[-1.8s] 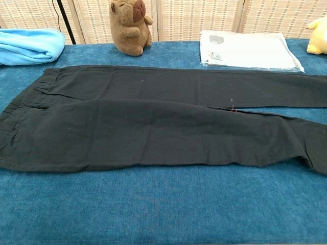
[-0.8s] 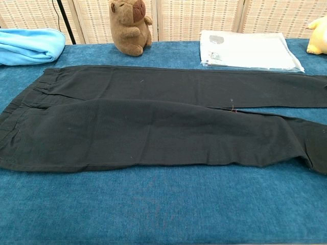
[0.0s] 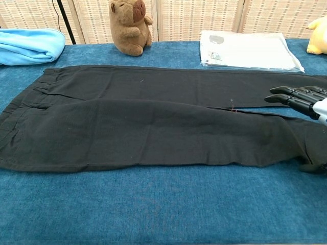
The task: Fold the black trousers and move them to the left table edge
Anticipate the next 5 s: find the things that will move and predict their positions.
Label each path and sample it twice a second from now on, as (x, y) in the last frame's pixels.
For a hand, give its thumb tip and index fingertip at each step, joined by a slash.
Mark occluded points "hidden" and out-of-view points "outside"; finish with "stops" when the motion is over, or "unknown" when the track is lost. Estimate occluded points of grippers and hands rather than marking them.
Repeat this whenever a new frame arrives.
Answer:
black trousers: (161, 117) (161, 117) (161, 117) (161, 117) (160, 116) (160, 116) (160, 116) (160, 116) (160, 116) (160, 112) (163, 98)
left robot hand: outside outside outside outside outside outside (0, 164)/(12, 132) (0, 159)/(15, 135) (0, 154)/(7, 143) (0, 134)/(2, 130) outside
right robot hand: (299, 167)/(264, 100) (283, 165)/(255, 100) (290, 155)/(266, 98) (293, 145)/(289, 130) (292, 142)/(293, 137) (290, 141)/(292, 136) (291, 139)/(292, 134) (292, 138)/(293, 132) (292, 137)/(294, 132) (292, 126)/(293, 122) (290, 100)/(290, 95)

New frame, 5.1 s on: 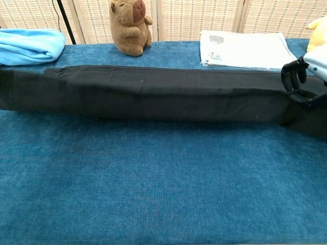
black trousers: (163, 96) (163, 90) (163, 85) (162, 83) (161, 78) (160, 78) (159, 78) (159, 78) (165, 86) (168, 89) (168, 89)
left robot hand: outside (13, 61)/(12, 53) (30, 52)/(28, 45) (34, 44)/(31, 38) (33, 37)/(29, 31) (33, 34)/(29, 28) (32, 33)/(29, 27) (32, 33)/(29, 27) (36, 37)/(18, 19) (35, 47)/(9, 7) (7, 60)/(1, 17)
right robot hand: (289, 96)/(289, 91) (277, 73)/(278, 69) (264, 67)/(265, 63) (256, 66)/(257, 63) (253, 63)/(255, 59) (256, 72)/(245, 46) (270, 76)/(250, 37) (289, 81)/(266, 45) (291, 84)/(268, 51) (299, 75)/(276, 27) (325, 64)/(311, 10)

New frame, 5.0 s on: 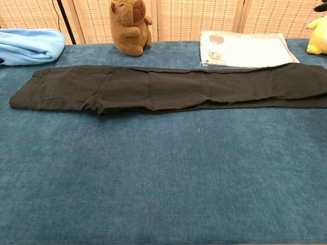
left robot hand: (4, 61)/(0, 18) outside outside (24, 116)/(37, 66) (24, 114)/(37, 64) (25, 108)/(39, 63) (27, 107)/(40, 66) (28, 103)/(41, 64) (29, 95)/(38, 74) (30, 91)/(38, 83) (20, 83)/(27, 75)

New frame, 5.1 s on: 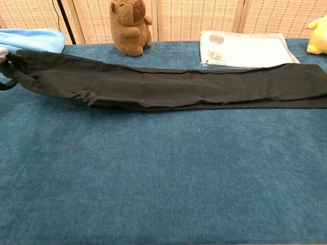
black trousers: (161, 86) (120, 89) (97, 93) (99, 94) (115, 82) (148, 84) (165, 83) (167, 91) stops
left robot hand: (17, 81)/(25, 73) outside outside outside (38, 3)/(47, 0) (128, 6)/(135, 0) (173, 12)/(180, 5) (186, 18)/(196, 0) (117, 45)/(137, 0) (72, 83)/(104, 43) (79, 105)/(113, 77)

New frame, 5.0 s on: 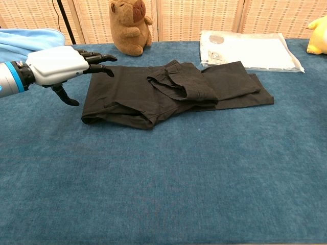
black trousers: (168, 92) (168, 92) (168, 91) (171, 87) (184, 55) (198, 38) (189, 43) (148, 65) (120, 94) (115, 94) (142, 85)
left robot hand: (79, 105)/(113, 77) (88, 110)/(120, 87) (92, 105)/(116, 91) (99, 89)/(117, 78) (116, 28)/(131, 18) outside outside (73, 24)/(85, 11) (18, 82)/(35, 64) (21, 68)/(39, 50) (106, 50)/(123, 33)

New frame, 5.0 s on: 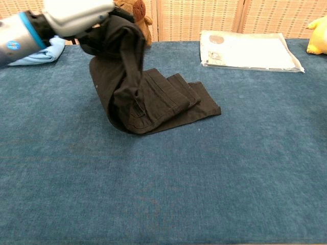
black trousers: (142, 85) (155, 88) (155, 92) (156, 94) (156, 94) (155, 94) (154, 94) (155, 94) (155, 93) (142, 94) (110, 99)
left robot hand: (106, 50)/(123, 33) (145, 61)/(165, 39) (152, 69)/(188, 23) (132, 65)/(157, 24) (92, 102)/(119, 77) (106, 116)/(125, 99) (111, 118)/(122, 104) (113, 116)/(122, 104) (114, 107)/(121, 98) (97, 100)/(101, 91) (57, 100)/(62, 91)

